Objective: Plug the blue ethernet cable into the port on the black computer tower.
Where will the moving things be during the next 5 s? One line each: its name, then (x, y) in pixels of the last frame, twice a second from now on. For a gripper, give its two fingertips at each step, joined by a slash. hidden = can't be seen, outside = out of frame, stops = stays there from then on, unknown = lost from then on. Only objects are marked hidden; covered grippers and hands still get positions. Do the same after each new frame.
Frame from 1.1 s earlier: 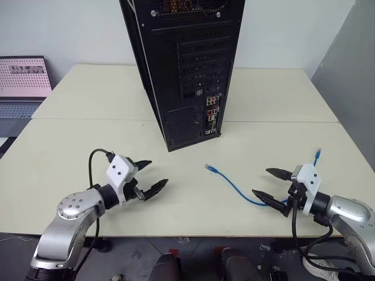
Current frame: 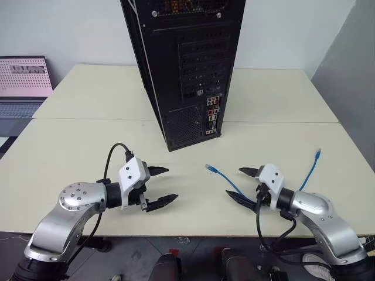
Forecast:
blue ethernet cable: (267, 186) (267, 186) (265, 186) (260, 180) (255, 176) (255, 176) (256, 178) stops
left gripper: (169, 170)/(178, 195) (168, 172)/(177, 197) (169, 171)/(177, 196) (179, 164)/(186, 188) (188, 165)/(192, 184) (191, 171)/(192, 179) (194, 173)/(194, 178) (200, 173)/(198, 179) (198, 169)/(195, 177) (198, 165)/(195, 173) (199, 165)/(196, 174)
right gripper: (238, 169)/(226, 190) (228, 173)/(220, 185) (219, 175)/(217, 179) (212, 174)/(212, 176) (207, 172)/(207, 175) (208, 173)/(208, 177) (211, 172)/(210, 181) (219, 164)/(214, 181) (206, 166)/(201, 180) (203, 168)/(198, 178) (202, 170)/(198, 175)

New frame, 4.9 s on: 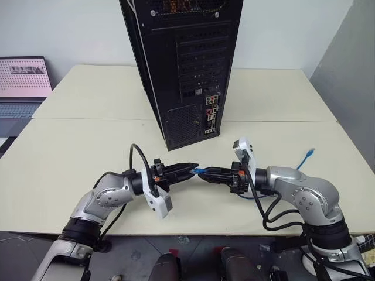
blue ethernet cable: (257, 180) (258, 179) (262, 170) (266, 159) (262, 157) (262, 156) (258, 155) (256, 155) (254, 155) (251, 154) (248, 153)
left gripper: (199, 164)/(196, 173) (195, 162)/(195, 175) (181, 149)/(193, 163) (168, 135)/(193, 144) (161, 131)/(189, 142) stops
right gripper: (202, 170)/(198, 174) (205, 167)/(201, 172) (215, 143)/(212, 147) (221, 116)/(219, 119) (217, 115)/(214, 119) (216, 115)/(213, 119) (213, 115)/(210, 119) (209, 114)/(207, 118) (206, 112)/(204, 117) (202, 112)/(200, 116) (199, 111)/(197, 116)

